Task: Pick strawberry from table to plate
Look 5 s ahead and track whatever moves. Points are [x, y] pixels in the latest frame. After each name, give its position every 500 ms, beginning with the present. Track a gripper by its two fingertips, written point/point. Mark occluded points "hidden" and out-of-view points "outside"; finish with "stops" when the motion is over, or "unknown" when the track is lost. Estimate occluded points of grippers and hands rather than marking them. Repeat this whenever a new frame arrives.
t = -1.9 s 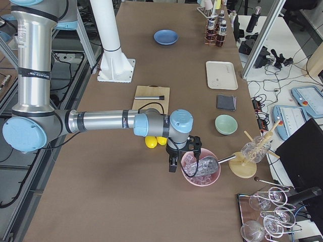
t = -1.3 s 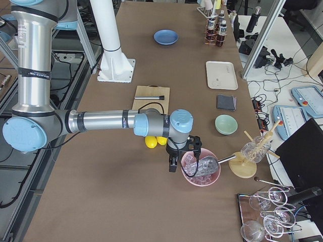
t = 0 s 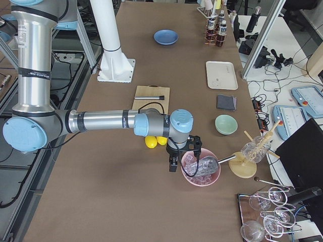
blue plate: [166, 37] [166, 37] [166, 37] [166, 37] [166, 37] [166, 37] [167, 37] [174, 42] [180, 46] [182, 55] [180, 67]
robot's left gripper: outside/[186, 0] outside/[189, 0] [193, 3]/[190, 6] [187, 18]/[184, 21] [179, 30]/[177, 33] [175, 32]/[173, 34] [172, 35]/[171, 35] [172, 36]/[172, 36] [179, 40]/[179, 40] [184, 51]/[184, 51] [181, 62]/[181, 63]
robot's right gripper: [173, 151]/[173, 168] [182, 143]/[185, 160] [188, 126]/[192, 142] [187, 124]/[189, 139] stops

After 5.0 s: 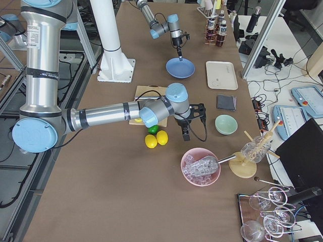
robot's left gripper: [180, 63]/[180, 63] [182, 64]/[182, 64] [184, 61]/[184, 63] [189, 43]/[188, 46] [194, 16]/[191, 20] outside/[192, 2] outside/[189, 2] stops
robot's right gripper: [186, 124]/[188, 139] [186, 124]/[188, 139] [187, 123]/[188, 138] [190, 116]/[190, 130] [191, 106]/[190, 117] [191, 105]/[190, 115] [188, 108]/[187, 119] [185, 111]/[185, 120] [187, 113]/[187, 120] [187, 114]/[186, 121] [187, 114]/[187, 118]

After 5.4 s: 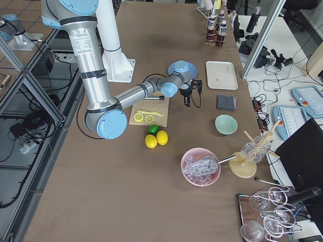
robot's right gripper: [189, 102]/[189, 105] [191, 76]/[190, 80] [186, 71]/[184, 74] [182, 73]/[181, 76] [181, 72]/[180, 75] [182, 70]/[181, 73] [182, 70]/[181, 73] [183, 67]/[180, 74] [191, 64]/[188, 72] [202, 79]/[200, 89] [204, 99]/[207, 110]

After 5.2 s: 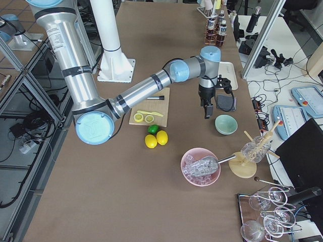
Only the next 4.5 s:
robot's right gripper: [203, 107]/[207, 118] [190, 137]/[196, 152] [180, 166]/[186, 184] [179, 167]/[183, 185] [184, 154]/[185, 172] [181, 158]/[182, 176] stops

